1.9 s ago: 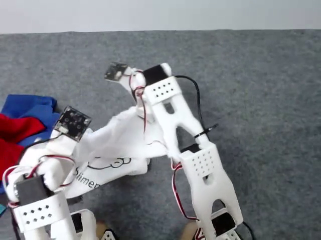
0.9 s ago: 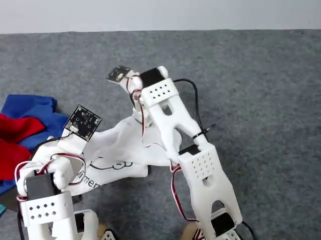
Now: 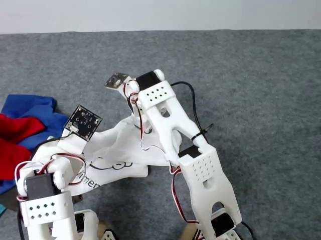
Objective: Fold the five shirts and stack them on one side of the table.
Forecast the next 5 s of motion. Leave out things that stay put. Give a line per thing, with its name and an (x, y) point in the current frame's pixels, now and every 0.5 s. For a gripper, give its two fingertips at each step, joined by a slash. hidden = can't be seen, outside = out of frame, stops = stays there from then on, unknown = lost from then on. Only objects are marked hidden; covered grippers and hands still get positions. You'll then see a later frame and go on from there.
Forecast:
white printed T-shirt: (119, 152) (119, 152) (124, 146) (129, 139) (142, 129) (157, 124) (171, 117) (182, 100) (189, 111) (196, 130) (201, 144)
left gripper: (85, 136)/(89, 139) (85, 136)/(89, 139) (82, 132)/(86, 135) (79, 123)/(84, 125) (83, 104)/(88, 107) (83, 91)/(89, 95) (82, 83)/(89, 86) (70, 72)/(78, 75) (51, 66)/(60, 70) (48, 79)/(59, 82) (49, 95)/(61, 98)
right gripper: (140, 133)/(146, 128) (139, 130)/(143, 127) (145, 110)/(148, 107) (166, 88)/(170, 85) (203, 73)/(208, 70) (243, 69)/(249, 66) (281, 52)/(290, 49) (309, 25)/(319, 22) (320, 49)/(320, 47) (320, 81)/(320, 80) (320, 98)/(320, 98)

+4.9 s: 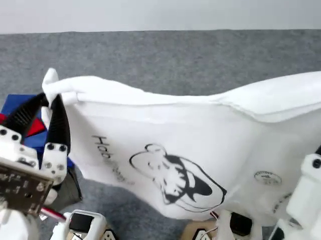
white printed T-shirt: (202, 144) (198, 144) (192, 133) (189, 124) (190, 115) (189, 111) (190, 106) (190, 115) (187, 128) (185, 138) (185, 141)
left gripper: (45, 93)/(58, 95) (66, 105)/(76, 108) (88, 90)/(95, 93) (108, 71)/(113, 73) (120, 52)/(125, 54) (120, 49)/(125, 51) (118, 38)/(123, 40) (116, 62)/(121, 64) (112, 88)/(117, 90) (110, 114)/(114, 115) (110, 130)/(114, 132)
right gripper: (320, 100)/(320, 100) (320, 88)/(320, 89) (296, 71)/(301, 70) (279, 55)/(286, 53) (270, 28)/(277, 26) (255, 20)/(262, 17) (253, 20)/(259, 17) (243, 43)/(248, 41) (243, 73)/(247, 70) (242, 102)/(246, 99) (236, 132)/(240, 129)

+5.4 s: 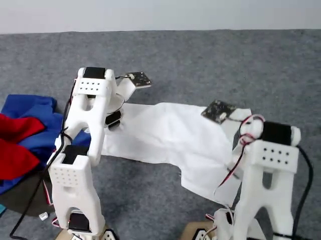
left gripper: (110, 130)/(114, 132) (108, 130)/(114, 132) (103, 127)/(113, 131) (100, 120)/(112, 126) (98, 112)/(110, 118) (100, 109)/(112, 114) (106, 106)/(118, 111) (105, 96)/(116, 100) (104, 96)/(115, 100) (116, 112)/(128, 118) (119, 114)/(130, 120)
right gripper: (227, 167)/(231, 164) (225, 183)/(229, 180) (224, 192)/(232, 187) (225, 180)/(235, 175) (227, 155)/(238, 150) (227, 138)/(239, 134) (230, 133)/(242, 129) (233, 130)/(245, 126) (228, 125)/(239, 121) (225, 129)/(237, 123) (225, 132)/(237, 126)

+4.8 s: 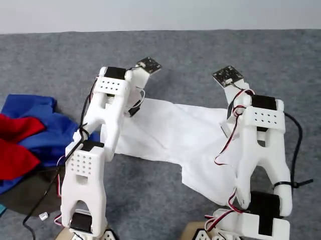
left gripper: (119, 113)/(130, 119) (118, 116)/(129, 122) (111, 129)/(122, 134) (111, 111)/(122, 117) (115, 126)/(126, 132) (112, 132)/(122, 138) (114, 117)/(125, 123) (108, 133)/(119, 139) (105, 136)/(115, 141) (99, 132)/(110, 138) (95, 106)/(107, 112)

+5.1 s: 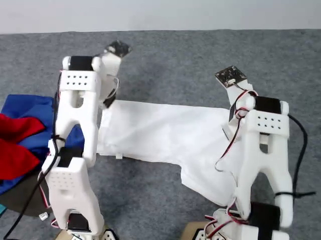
left gripper: (94, 101)/(107, 106) (130, 98)/(141, 108) (181, 139)/(185, 151) (205, 175)/(207, 187) (206, 178)/(208, 190) (212, 185)/(214, 196) (211, 185)/(213, 196) (207, 188)/(209, 199) (206, 194)/(207, 199) (211, 189)/(212, 193) (211, 177)/(212, 180)
right gripper: (227, 134)/(239, 128) (252, 134)/(266, 130) (263, 145)/(278, 144) (263, 136)/(274, 136) (261, 137)/(272, 136) (258, 137)/(269, 136) (258, 138)/(268, 137) (257, 135)/(268, 134) stops

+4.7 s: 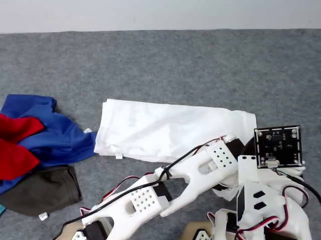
white printed T-shirt: (183, 140) (180, 136) (178, 133) (176, 131) (176, 130) (176, 130) (176, 130) (173, 127) stops
left gripper: (213, 187)/(214, 191) (210, 170)/(211, 173) (207, 153)/(208, 156) (206, 141)/(207, 144) (203, 134)/(205, 138) (194, 127)/(197, 132) (197, 139)/(199, 145) (186, 133)/(188, 138) (183, 128)/(186, 133) (181, 127)/(185, 133) (176, 124)/(180, 130)

